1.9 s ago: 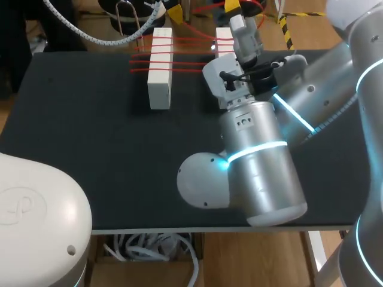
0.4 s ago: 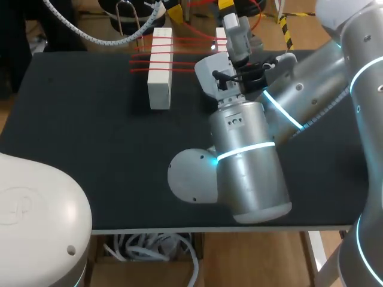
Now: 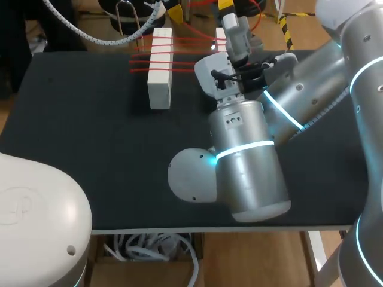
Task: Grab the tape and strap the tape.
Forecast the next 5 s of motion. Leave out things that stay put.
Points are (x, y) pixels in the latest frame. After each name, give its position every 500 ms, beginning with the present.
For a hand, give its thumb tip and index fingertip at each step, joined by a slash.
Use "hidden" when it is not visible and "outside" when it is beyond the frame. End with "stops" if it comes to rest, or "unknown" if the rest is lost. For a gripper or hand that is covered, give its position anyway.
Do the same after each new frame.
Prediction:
robot's right gripper: outside (219, 1) outside outside outside outside outside outside outside outside outside

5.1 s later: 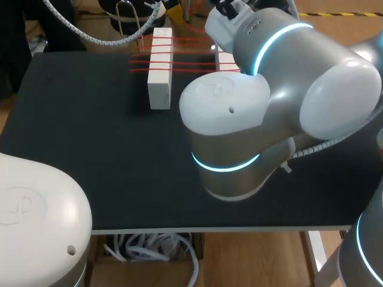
red wire loop: (218, 11) (216, 12) (214, 13) (213, 13) stops

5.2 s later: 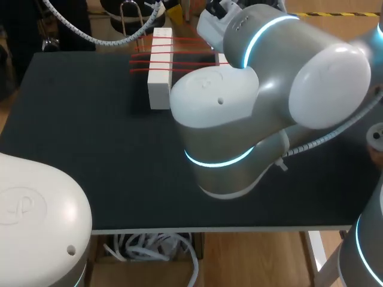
robot's right gripper: outside outside outside outside outside outside outside (196, 3) (191, 4) (191, 2) outside

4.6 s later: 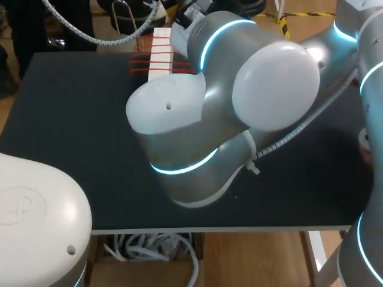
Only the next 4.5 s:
red wire loop: (207, 11) (207, 11) (208, 11) (208, 11) (208, 12) (194, 36) (159, 91) (120, 102) (73, 103) (43, 170)
human hand: outside outside outside outside outside outside (327, 140)/(306, 157) (307, 136)/(285, 146) outside outside
robot's left gripper: (176, 14) (177, 15) (177, 15) (177, 15) (177, 15) (168, 32) (128, 86) (90, 98) (37, 99) outside
robot's right gripper: (192, 1) outside outside outside outside stops

